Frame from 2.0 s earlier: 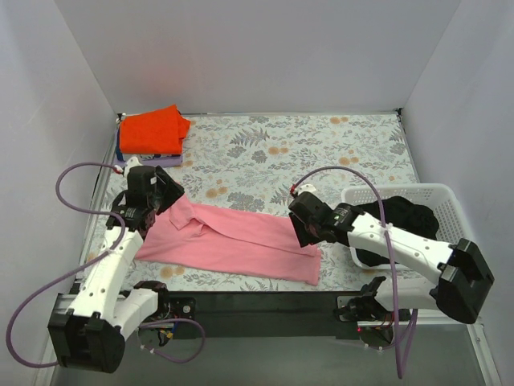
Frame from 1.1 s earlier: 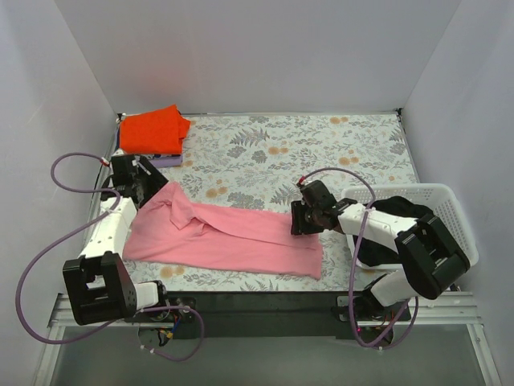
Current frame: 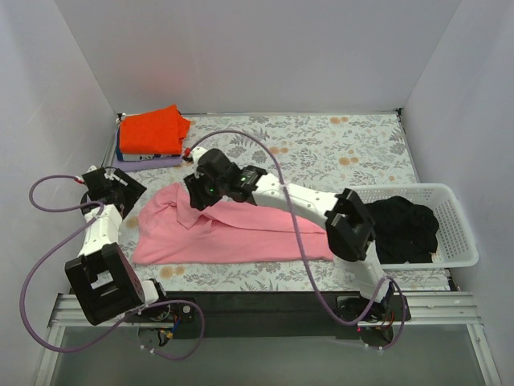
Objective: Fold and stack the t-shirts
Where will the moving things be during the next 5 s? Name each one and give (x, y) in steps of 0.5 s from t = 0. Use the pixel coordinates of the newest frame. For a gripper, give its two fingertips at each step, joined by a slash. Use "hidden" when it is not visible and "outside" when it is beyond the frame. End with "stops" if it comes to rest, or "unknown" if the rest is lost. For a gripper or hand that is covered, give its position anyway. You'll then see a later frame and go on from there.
robot's left gripper: (132, 205)/(145, 188) (132, 201)/(144, 184) (133, 201)/(145, 184) (133, 201)/(145, 184) (133, 201)/(145, 184) (150, 193)/(163, 180) (166, 201)/(178, 187) (171, 217)/(182, 202) (174, 224)/(185, 209) (174, 230)/(185, 214) (169, 225)/(180, 208)
robot's right gripper: (192, 204)/(201, 197) (186, 227)/(194, 220) (186, 226)/(192, 220) (187, 223)/(190, 220) (190, 222)/(190, 222) (191, 203)/(191, 203) (195, 212)/(195, 212) (195, 218)/(197, 216) (196, 215)/(201, 211) (193, 216)/(198, 210) (189, 223)/(195, 215)

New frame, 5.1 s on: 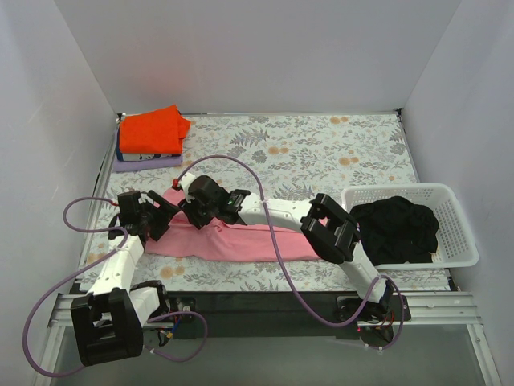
robot's left gripper: (168, 226)/(180, 208) (167, 227)/(179, 209) (167, 226)/(178, 208) (167, 213)/(180, 198) (186, 205)/(198, 193) (186, 199)/(200, 191) (184, 206)/(195, 199) (188, 204)/(195, 200) (190, 199)/(197, 195) (191, 202)/(198, 199) (195, 202)/(196, 201)
robot's right gripper: (190, 221)/(196, 214) (197, 213)/(198, 212) (199, 212)/(199, 212) (202, 193)/(202, 193) (216, 184)/(216, 184) (221, 184)/(221, 184) (220, 186)/(220, 186) stops

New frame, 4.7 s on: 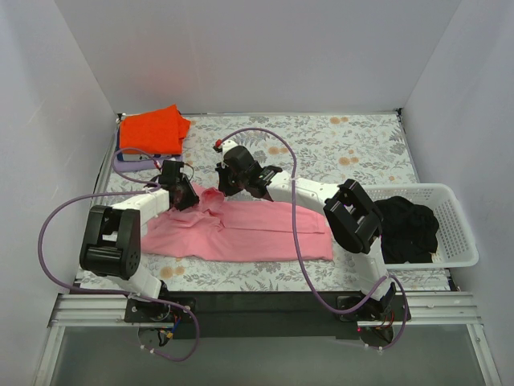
robot's left gripper: (192, 204)/(197, 201) (190, 189)/(192, 188) (168, 188)/(170, 187) (154, 199)/(156, 198) (148, 207)/(150, 205) (133, 214)/(154, 197) (156, 200)/(176, 181) (177, 219)/(194, 199) (165, 222)/(181, 201) (163, 187)/(183, 170) (179, 214)/(199, 196)
robot's right gripper: (220, 188)/(220, 188) (222, 191)/(222, 191) (216, 201)/(216, 201) (205, 219)/(205, 219) (202, 232)/(202, 232) (203, 241)/(205, 239) (235, 218)/(241, 213) (288, 217)/(294, 215) (292, 214)/(298, 213) (298, 215)/(304, 213) (298, 212)/(304, 210)

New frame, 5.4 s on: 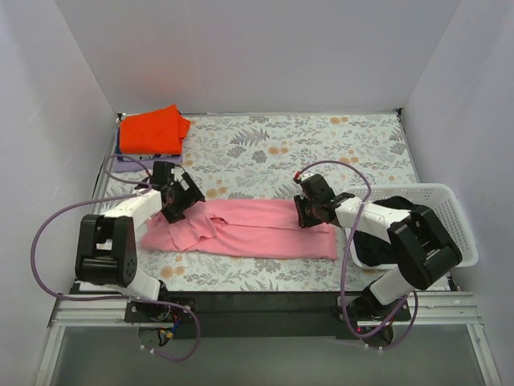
pink t-shirt: (239, 228) (256, 220) (267, 225) (266, 219) (263, 214) (261, 206) (259, 198) stops
robot's left gripper: (185, 217)/(205, 200) (215, 176)/(237, 166) (250, 158)/(271, 156) (235, 157)/(259, 151) (230, 163)/(253, 155) (239, 145)/(261, 139) (240, 136)/(260, 131) (236, 116)/(258, 111) (219, 215)/(242, 208) (213, 227)/(236, 219) (211, 243)/(235, 235)
robot's right gripper: (299, 223)/(304, 222) (295, 236)/(300, 235) (287, 262)/(292, 260) (288, 251)/(293, 249) (290, 261)/(295, 258) (275, 260)/(280, 258) (267, 252)/(272, 250) (282, 247)/(288, 245) (297, 256)/(304, 255) (290, 258)/(297, 257) (293, 258)/(294, 258)

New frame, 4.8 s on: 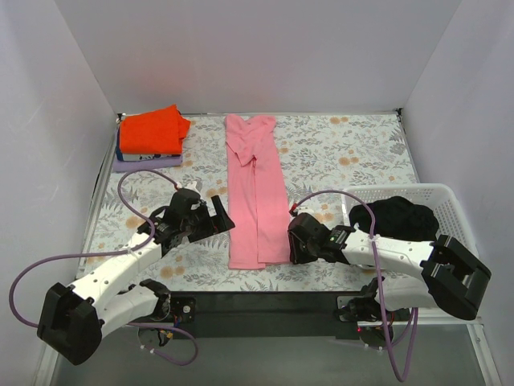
pink t-shirt: (258, 195) (258, 195) (258, 195) (258, 195) (258, 194) (257, 192) (256, 182) (256, 173) (255, 167) stops
robot's left gripper: (211, 233)/(234, 225) (218, 254)/(238, 248) (222, 263)/(237, 259) (229, 265)/(235, 264) (232, 266)/(234, 265) (234, 263)/(236, 263) (243, 228)/(245, 227) (237, 194)/(239, 193) (232, 172)/(233, 171) (232, 168)/(235, 167) (222, 172)/(239, 161)
robot's right gripper: (291, 258)/(297, 257) (293, 258)/(293, 258) (293, 258)/(293, 258) (293, 258)/(293, 258) (293, 258)/(293, 258) (292, 257)/(292, 257) (287, 223)/(287, 223) (281, 188)/(281, 188) (281, 170)/(281, 170) (280, 169)/(280, 169) (279, 157)/(287, 156)

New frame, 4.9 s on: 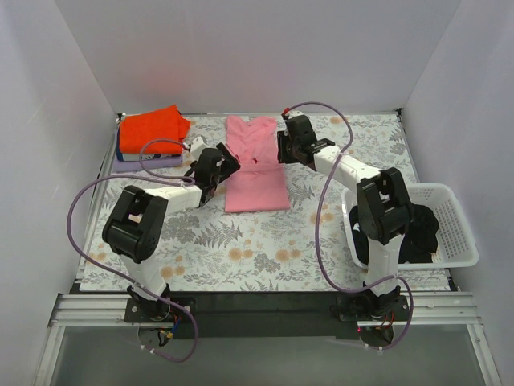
pink t-shirt: (255, 166) (255, 166) (255, 166) (255, 166) (255, 166) (255, 166) (255, 166) (255, 166) (256, 171) (262, 188) (267, 208)
robot's left gripper: (219, 171)/(236, 160) (222, 190)/(241, 181) (218, 199)/(238, 191) (217, 204)/(237, 196) (216, 205)/(236, 199) (220, 207)/(233, 202) (223, 208)/(229, 206) (225, 210)/(228, 209) (226, 214)/(228, 213) (233, 220)/(235, 220) (238, 227)/(239, 227)
robot's right gripper: (278, 157)/(286, 157) (283, 184)/(291, 183) (286, 199)/(293, 198) (285, 205)/(291, 204) (284, 206)/(288, 205) (286, 206)/(286, 206) (286, 206)/(286, 206) (286, 206)/(286, 206) (287, 211)/(287, 211) (293, 229)/(293, 229) (295, 240)/(295, 240)

